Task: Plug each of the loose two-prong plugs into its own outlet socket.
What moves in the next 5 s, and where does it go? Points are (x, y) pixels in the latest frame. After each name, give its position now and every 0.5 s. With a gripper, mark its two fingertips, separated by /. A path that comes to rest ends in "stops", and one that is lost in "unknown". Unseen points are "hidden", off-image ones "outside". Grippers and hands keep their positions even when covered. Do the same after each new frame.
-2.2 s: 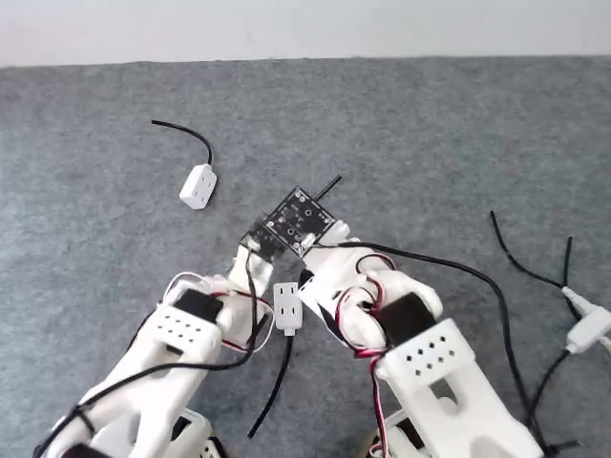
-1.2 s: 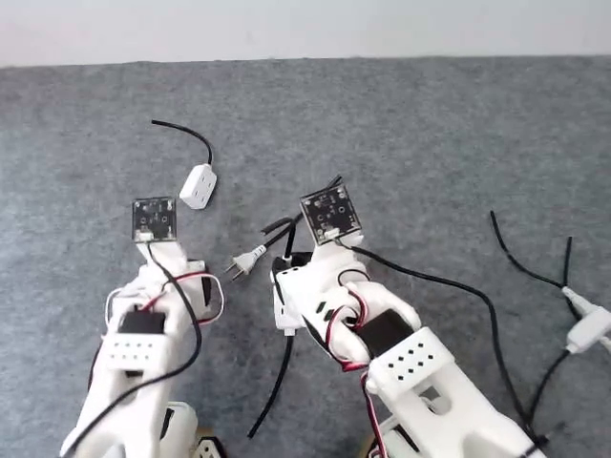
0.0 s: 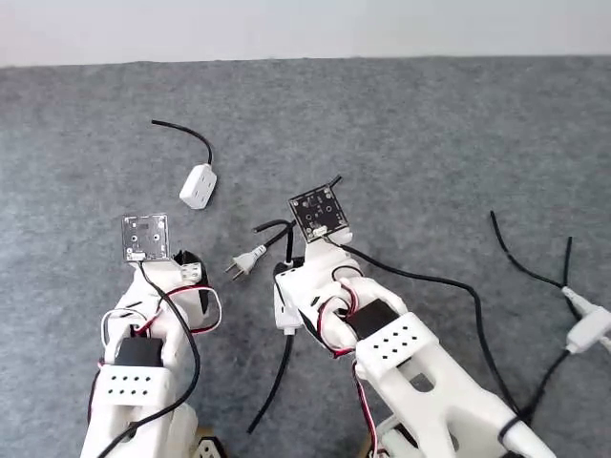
white two-prong plug with curved black cord: (285, 255) (282, 245) (279, 235) (266, 233) (259, 243) (264, 265) (272, 263) (278, 254) stops
left gripper: (177, 256)/(186, 251) (176, 258)/(185, 254) (175, 260)/(184, 257) (190, 272)/(202, 273) (208, 289)/(221, 293) (220, 305)/(231, 310) (212, 297)/(223, 300) (206, 291)/(217, 291) stops
right gripper: (278, 268)/(300, 262) (280, 269)/(301, 264) (283, 271)/(302, 265) (279, 273)/(297, 265) (273, 279)/(292, 269) (271, 283)/(289, 274) (276, 279)/(294, 271) (280, 270)/(301, 263) stops

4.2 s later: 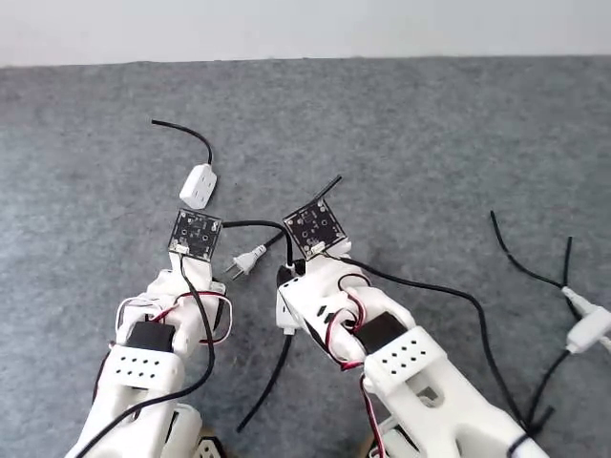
white two-prong plug with curved black cord: (278, 254) (277, 252) (278, 257) (280, 266) (277, 269) (271, 267) (267, 274) (264, 274) (262, 276) (324, 241) (512, 235)
white outlet socket with black cord: (283, 329) (283, 329) (280, 330) (276, 332) (273, 333) (272, 333) (273, 334) (279, 332) (300, 326) (352, 298) (503, 312)
left gripper: (205, 291)/(217, 291) (205, 291)/(217, 291) (205, 291)/(217, 291) (205, 291)/(217, 291) (204, 290)/(215, 290) (200, 289)/(212, 289) (196, 286)/(207, 286) (180, 278)/(192, 277) (177, 274)/(188, 273) stops
right gripper: (281, 270)/(300, 263) (280, 269)/(299, 262) (281, 273)/(300, 266) (283, 281)/(301, 275) (282, 286)/(300, 279) (279, 286)/(297, 280) (278, 295)/(296, 289) (278, 299)/(295, 292) (282, 295)/(299, 288) (339, 265)/(356, 260) (458, 248)/(476, 249)

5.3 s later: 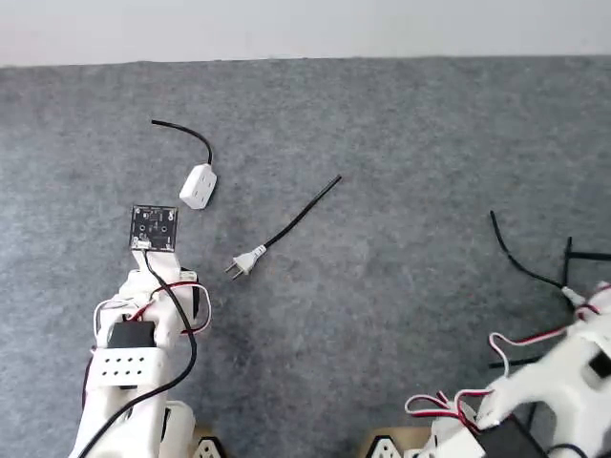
white two-prong plug with curved black cord: (603, 259) hidden hidden (587, 240) stops
white outlet socket with black cord: (578, 353) hidden hidden (582, 340) stops
white outlet socket with curved black cord: (198, 174) (198, 174) (198, 174) (198, 174) (198, 174) (198, 174) (197, 174) (190, 173) (200, 183) (253, 248) (281, 299)
left gripper: (177, 274)/(188, 273) (175, 270)/(186, 267) (173, 265)/(183, 261) (175, 264)/(189, 258) (169, 237)/(188, 231) (172, 211)/(198, 205) (183, 194)/(213, 192) (181, 191)/(210, 194) (197, 200)/(227, 202) (246, 267)/(276, 269) (268, 318)/(319, 321)

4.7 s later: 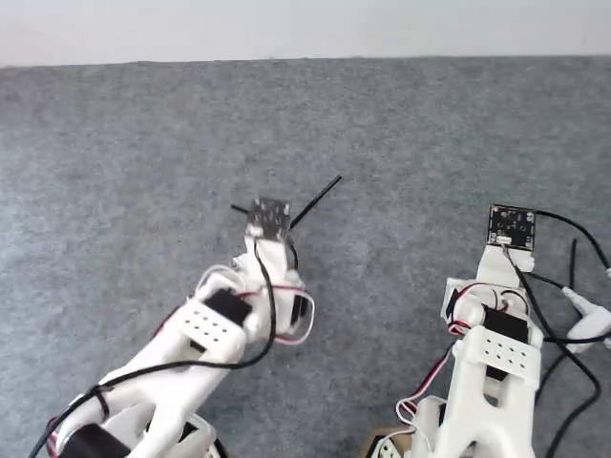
white outlet socket with curved black cord: (281, 286) (281, 308) (281, 308) (281, 308) (277, 308) (262, 305) stops
left gripper: (270, 306)/(301, 309) (267, 325)/(331, 329) (269, 310)/(327, 312) (284, 316)/(298, 327) (285, 333)/(297, 341) (254, 311)/(266, 317) (248, 305)/(259, 311) (230, 297)/(242, 301) (219, 281)/(233, 282) (224, 265)/(245, 272) (236, 261)/(257, 276)

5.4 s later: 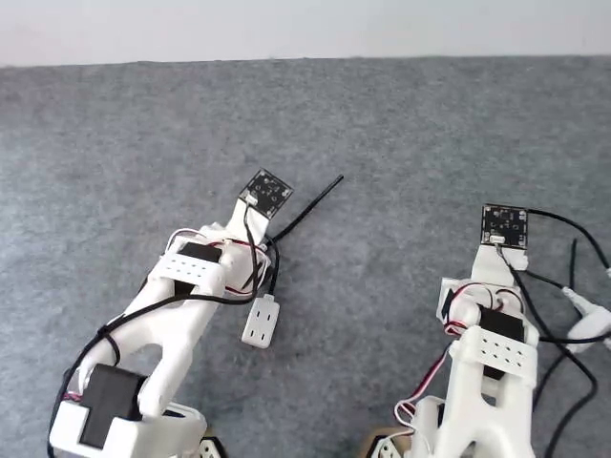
white outlet socket with curved black cord: (262, 304) (262, 305) (262, 306) (263, 306) (252, 307) (246, 307) stops
white two-prong plug with straight black cord: (280, 236) (279, 240) (279, 243) (279, 247) (188, 252) (108, 256) (70, 259) (70, 259) (70, 259) (70, 259) (65, 260)
left gripper: (241, 258)/(258, 272) (244, 258)/(259, 272) (247, 259)/(260, 271) (250, 260)/(262, 271) (162, 270)/(176, 278) (100, 262)/(119, 266) (125, 232)/(149, 229) (74, 239)/(97, 236) (51, 281)/(75, 274) (58, 294)/(83, 290) (64, 295)/(79, 292)

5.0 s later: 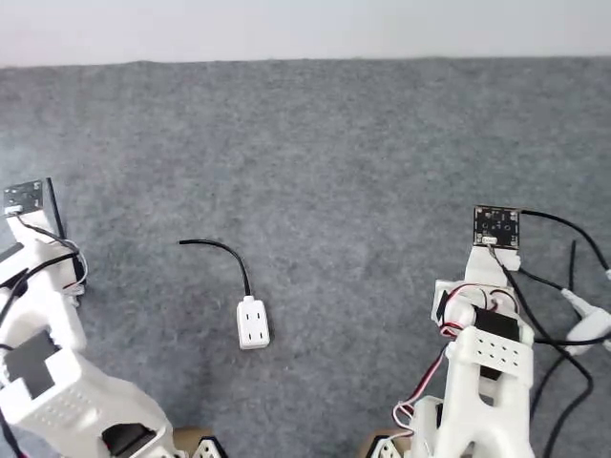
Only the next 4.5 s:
white two-prong plug with straight black cord: (65, 260) (61, 258) (145, 246) (228, 235) (312, 223) (314, 235) (316, 246) stops
left gripper: (64, 295)/(79, 292) (57, 282)/(72, 279) (140, 274)/(154, 272) (222, 267)/(237, 266) (305, 259)/(320, 260) (260, 264)/(280, 264) (215, 270)/(240, 269) (169, 279)/(194, 276) (124, 292)/(144, 284) (121, 288)/(139, 281)
right gripper: (459, 289)/(475, 293) (459, 289)/(475, 293) (459, 289)/(474, 293) (458, 289)/(473, 292) (457, 289)/(473, 292) (450, 289)/(465, 292) (443, 290)/(458, 291) (396, 281)/(412, 280) (323, 266)/(340, 262) (300, 263)/(323, 260)

